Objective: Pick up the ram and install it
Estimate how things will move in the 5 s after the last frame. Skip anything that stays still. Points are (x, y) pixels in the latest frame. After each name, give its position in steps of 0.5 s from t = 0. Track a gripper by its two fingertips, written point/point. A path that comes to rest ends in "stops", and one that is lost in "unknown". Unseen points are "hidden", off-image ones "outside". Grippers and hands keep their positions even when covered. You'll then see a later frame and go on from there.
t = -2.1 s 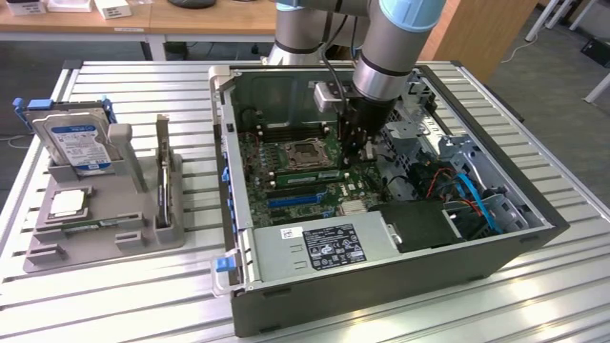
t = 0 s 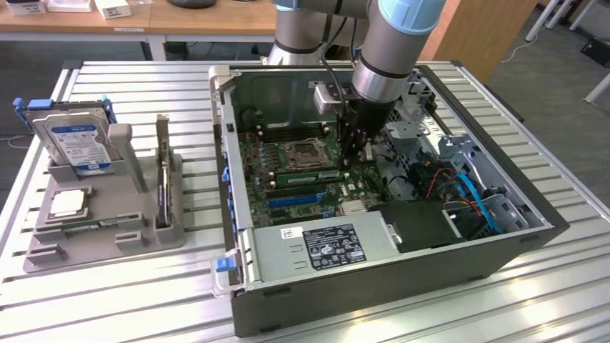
black robot gripper: (343, 170)/(342, 166) (343, 170)/(342, 167) (343, 171)/(342, 167) (343, 170)/(342, 166) (344, 167)/(343, 163) (345, 165)/(344, 161) (344, 163)/(343, 159) (340, 164)/(339, 160) (336, 164)/(335, 160) (331, 165)/(331, 161) (324, 166)/(323, 162)

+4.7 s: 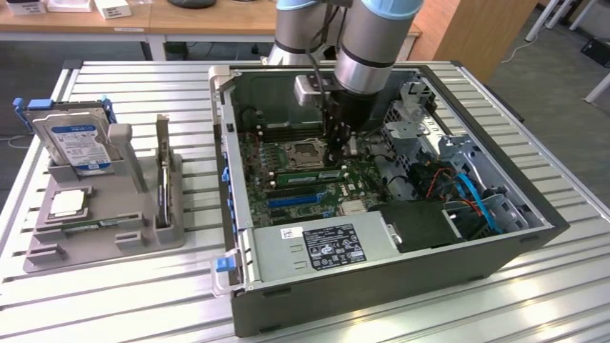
black robot gripper: (330, 165)/(329, 161) (320, 166)/(319, 162) (310, 168)/(309, 164) (303, 169)/(302, 165) stops

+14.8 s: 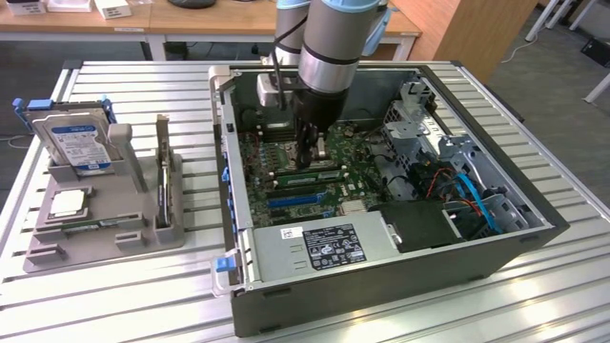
black robot gripper: (302, 168)/(301, 164) (303, 164)/(302, 160) (305, 162)/(304, 158) (308, 162)/(307, 158) (312, 161)/(311, 158) (315, 161)/(314, 157) (319, 161)/(318, 157) stops

